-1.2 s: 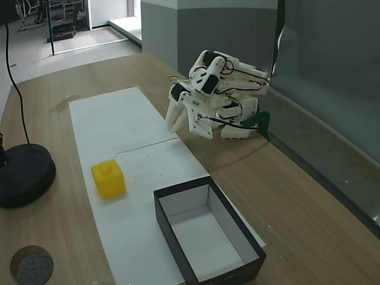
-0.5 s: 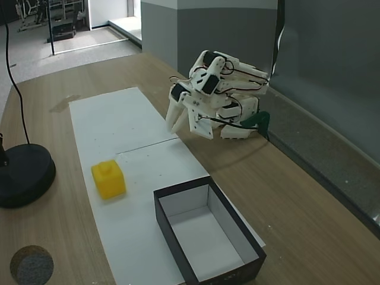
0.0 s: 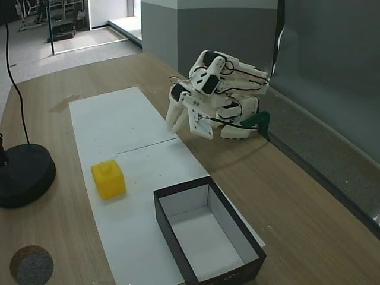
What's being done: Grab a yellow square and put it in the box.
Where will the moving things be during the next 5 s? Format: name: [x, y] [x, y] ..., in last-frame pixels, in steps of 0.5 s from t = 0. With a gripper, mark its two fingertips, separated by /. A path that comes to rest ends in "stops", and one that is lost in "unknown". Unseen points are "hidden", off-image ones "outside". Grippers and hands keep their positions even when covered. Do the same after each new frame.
yellow block: [109, 179] [109, 179] [109, 179] [109, 179] [110, 179] [115, 171] [139, 133] [163, 96] [206, 125] [220, 178] [223, 206]
gripper: [170, 132]/[170, 132] [145, 104]/[140, 97] [145, 68]/[129, 45] [133, 135]/[98, 143] [124, 161]/[91, 174] [121, 166]/[104, 173] [117, 160]/[101, 165] [110, 74]/[93, 65] [202, 112]/[197, 109] [231, 158]/[232, 165] [226, 190]/[226, 198]

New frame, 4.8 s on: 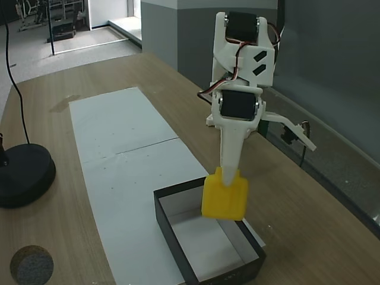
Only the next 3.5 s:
yellow block: [225, 195] [220, 221] [215, 247] [212, 262] stops
gripper: [227, 177]/[227, 183] [222, 193]/[222, 203] [217, 181]/[216, 183] [170, 42]/[170, 42] [179, 46]/[179, 46] [164, 66]/[164, 66] [162, 110]/[162, 110] [170, 133]/[170, 133]

